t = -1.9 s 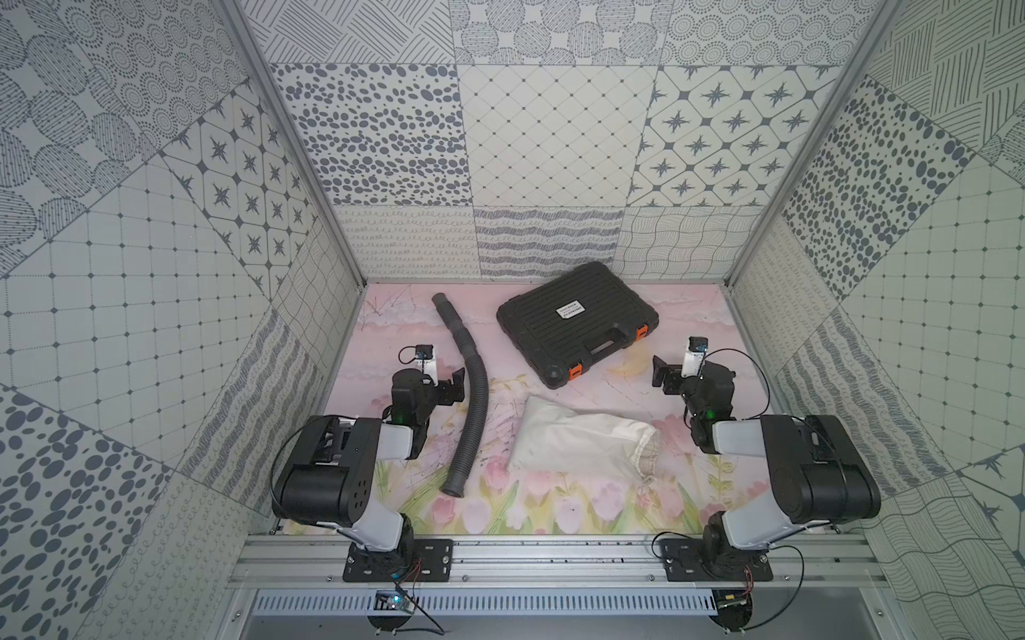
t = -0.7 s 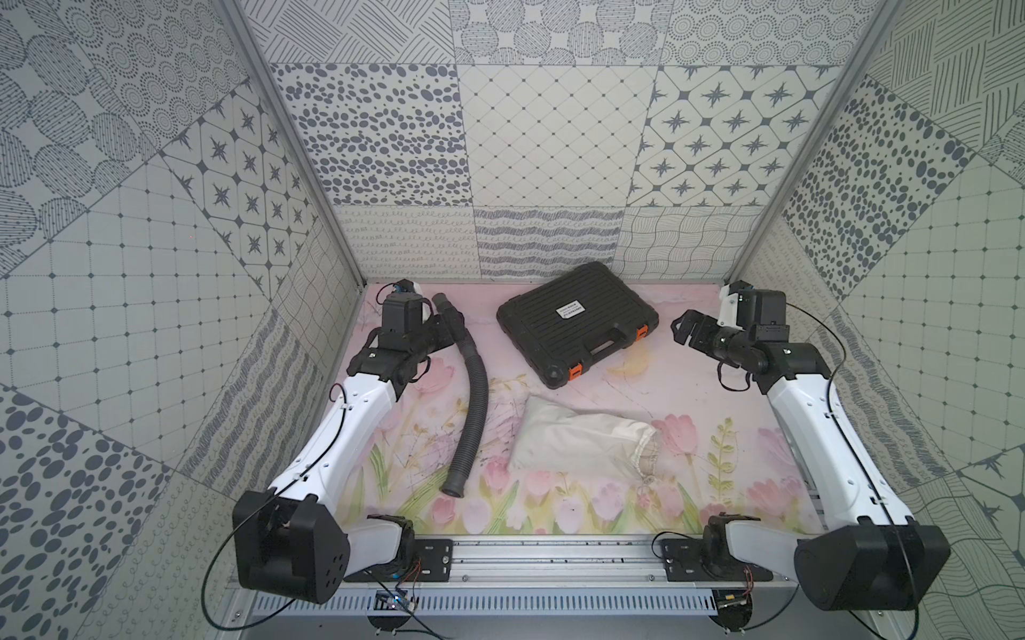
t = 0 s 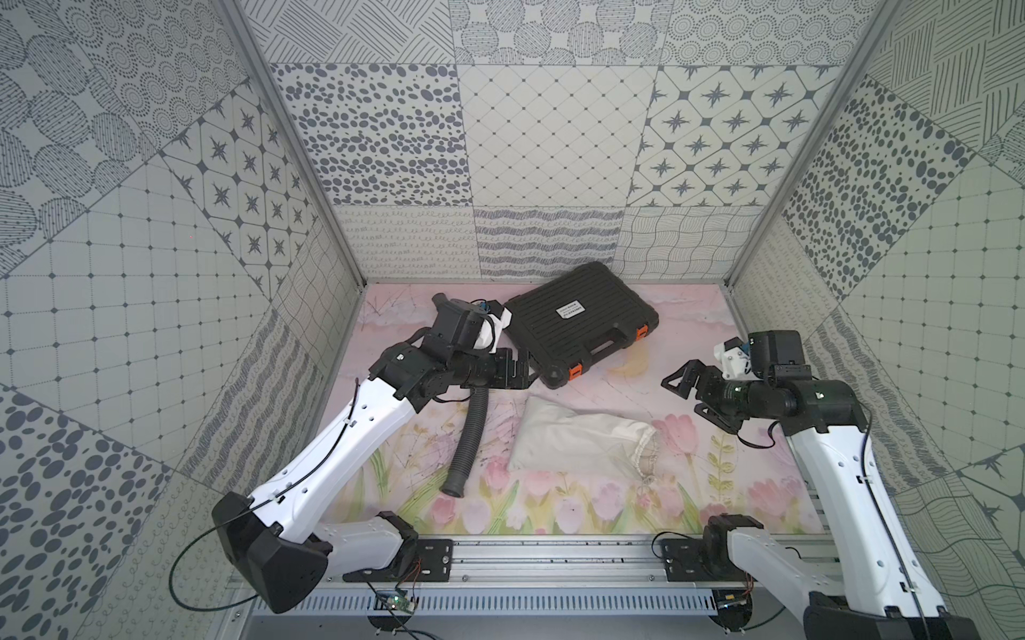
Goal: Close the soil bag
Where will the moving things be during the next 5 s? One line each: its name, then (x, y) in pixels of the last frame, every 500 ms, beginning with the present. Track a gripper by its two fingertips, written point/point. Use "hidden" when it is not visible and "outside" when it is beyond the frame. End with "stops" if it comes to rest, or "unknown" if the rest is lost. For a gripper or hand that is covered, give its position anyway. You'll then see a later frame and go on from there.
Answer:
cream cloth drawstring bag: (583, 440) (583, 440) (583, 440) (583, 440) (583, 440) (583, 440) (583, 440) (583, 440) (581, 438) (573, 423) (564, 408)
left gripper: (533, 358)/(533, 382) (560, 386)/(556, 409) (576, 390)/(570, 410) (582, 389)/(576, 407) (590, 384)/(582, 402) (604, 386)/(596, 402) (621, 397)/(615, 414) (634, 414)/(623, 432) (647, 437)/(634, 454) (605, 420)/(594, 440) (563, 404)/(554, 426)
right gripper: (661, 384)/(695, 410) (661, 421)/(695, 451) (659, 452)/(690, 482) (657, 457)/(683, 485) (653, 454)/(672, 476) (644, 456)/(658, 472) (648, 455)/(654, 463) (647, 453)/(652, 458) (647, 442)/(650, 446) (616, 405)/(618, 409) (584, 368)/(586, 372)

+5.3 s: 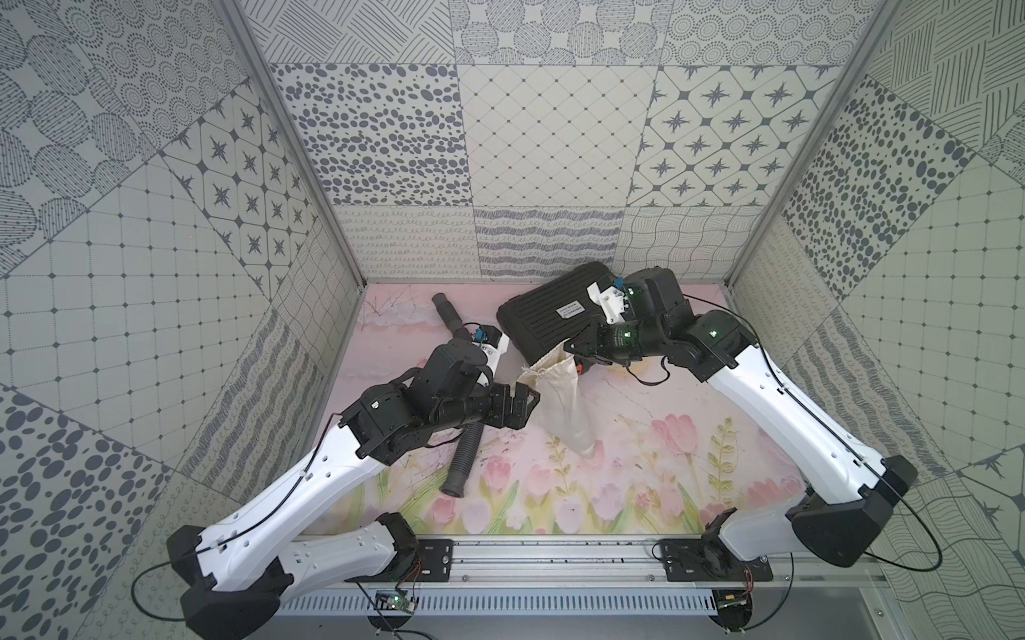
cream cloth drawstring bag: (559, 398) (548, 400) (532, 413) (530, 413) (530, 412) (529, 411) (528, 409) (528, 409) (530, 402) (538, 401) (533, 413)
left gripper: (538, 394)/(530, 418) (536, 390)/(527, 414) (544, 395)/(533, 418) (554, 392)/(548, 413) (549, 402)/(542, 420) (537, 405)/(531, 419) (530, 404)/(527, 414) (529, 401)/(525, 410) (526, 396)/(522, 404) (515, 391)/(512, 397) (502, 406)/(499, 412)
right gripper: (565, 346)/(567, 350) (557, 352)/(559, 357) (548, 366)/(549, 371) (546, 365)/(548, 370) (546, 365)/(548, 370) (546, 365)/(548, 370) (549, 369)/(551, 373) (545, 388)/(548, 393) (554, 384)/(556, 389) (568, 368)/(570, 372) (566, 378)/(569, 383)

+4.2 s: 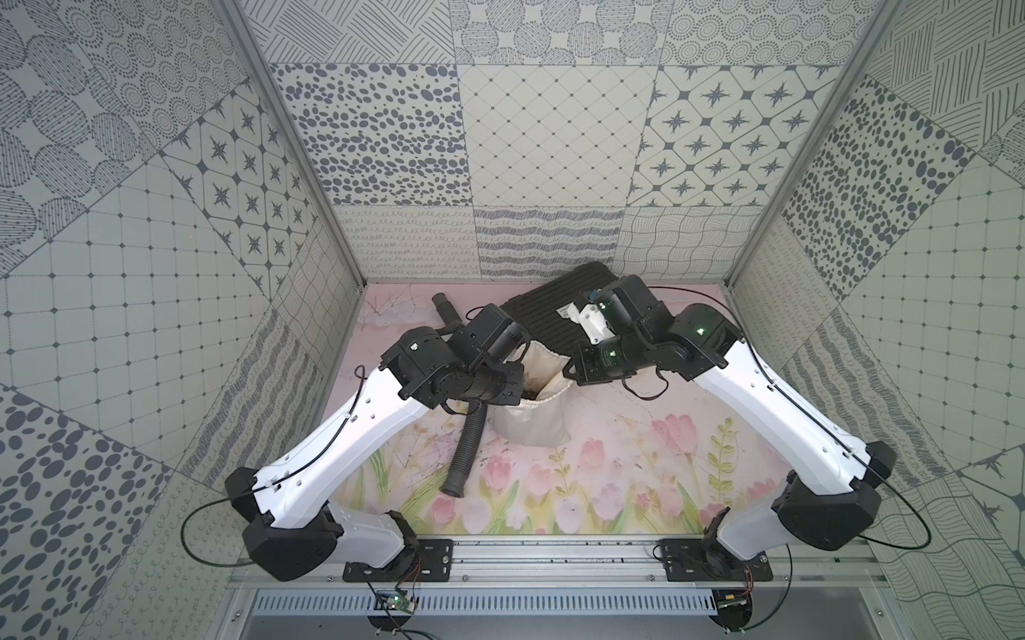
cream cloth drawstring bag: (532, 397) (542, 406) (527, 419) (529, 415) stops
left gripper: (522, 394)/(519, 400) (508, 391)/(507, 397) (497, 417)/(494, 423) (499, 407)/(496, 413) (499, 402)/(496, 408) (522, 384)/(512, 414) (572, 398)/(542, 431) (575, 409)/(542, 437) (557, 398)/(527, 425) (550, 391)/(519, 419) (543, 394)/(511, 421)

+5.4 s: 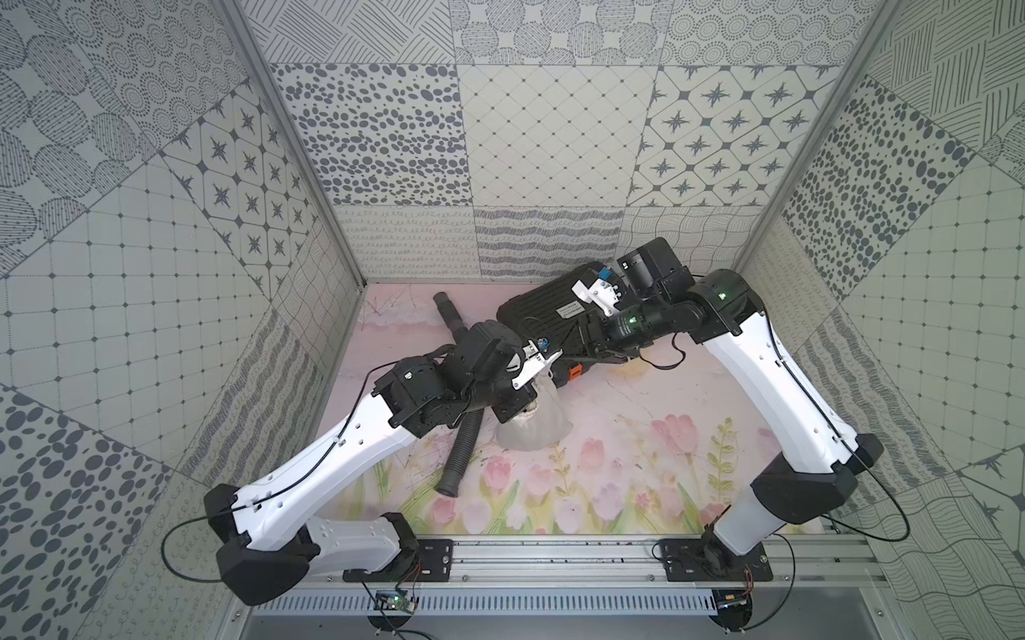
cream cloth drawstring bag: (532, 410) (532, 411) (532, 411) (532, 411) (533, 411) (539, 409) (544, 403) (549, 397) stops
left gripper: (536, 398)/(505, 422) (539, 394)/(507, 421) (541, 394)/(509, 420) (541, 394)/(509, 419) (542, 392)/(510, 418) (546, 388)/(516, 415) (552, 388)/(521, 415) (559, 384)/(529, 412) (572, 363)/(546, 392) (572, 350)/(553, 375) (573, 354)/(556, 378)
right gripper: (559, 355)/(567, 365) (540, 370)/(549, 383) (541, 374)/(546, 383) (551, 371)/(553, 376) (566, 359)/(568, 363) (583, 336)/(585, 340) (581, 320)/(582, 324) (573, 310)/(575, 313) (574, 308)/(576, 312) (581, 306)/(583, 309) (597, 301)/(599, 304)

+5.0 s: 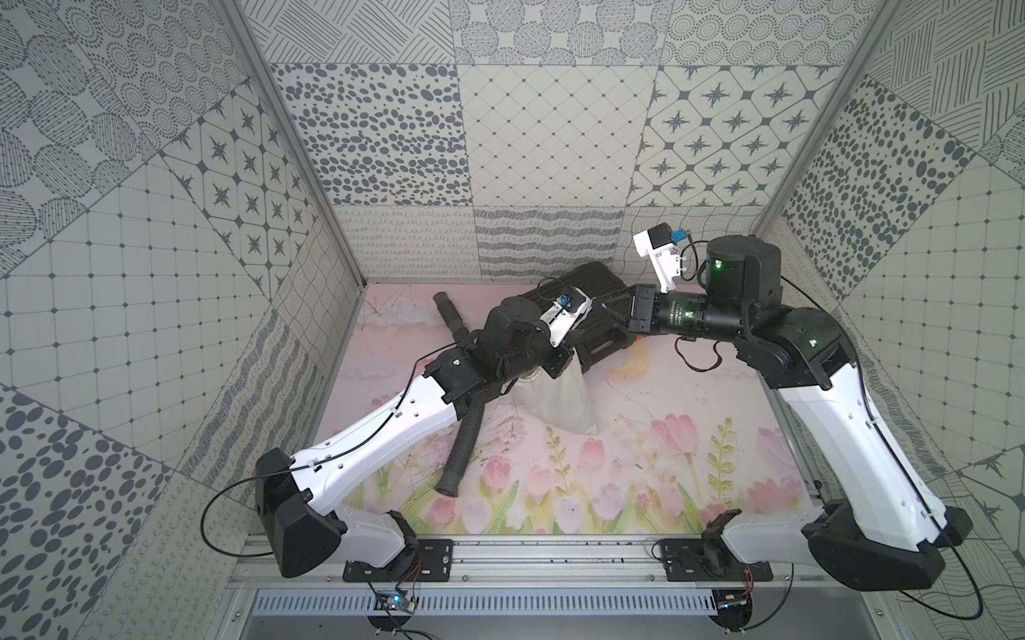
right gripper: (597, 301)/(599, 304) (604, 299)/(605, 302) (610, 296)/(612, 299) (627, 303)/(628, 306) (631, 301)/(632, 305) (629, 296)/(631, 299) (626, 290)/(628, 293) (625, 286)/(626, 290) (625, 286)/(626, 290) (618, 287)/(620, 290) (608, 287)/(609, 290)

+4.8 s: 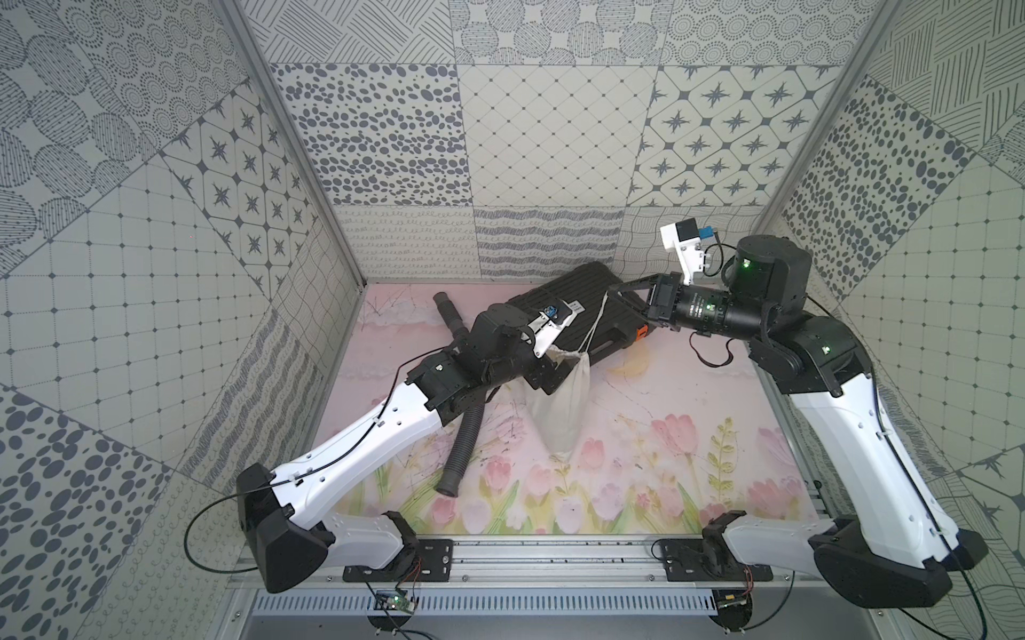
left gripper: (577, 362)/(549, 394) (602, 356)/(567, 387) (610, 341)/(573, 374) (614, 340)/(575, 374) (615, 341)/(575, 376) (613, 343)/(574, 378) (601, 350)/(572, 381) (589, 360)/(564, 384) (580, 365)/(558, 388) (585, 365)/(555, 396) (601, 357)/(569, 386)
right gripper: (609, 288)/(610, 291) (606, 285)/(608, 289) (609, 281)/(611, 284) (615, 275)/(617, 278) (621, 275)/(623, 278) (624, 273)/(626, 276) (625, 272)/(626, 275) (632, 274)/(633, 277) (639, 278)/(641, 281) (606, 276)/(608, 279) (599, 269)/(601, 272)

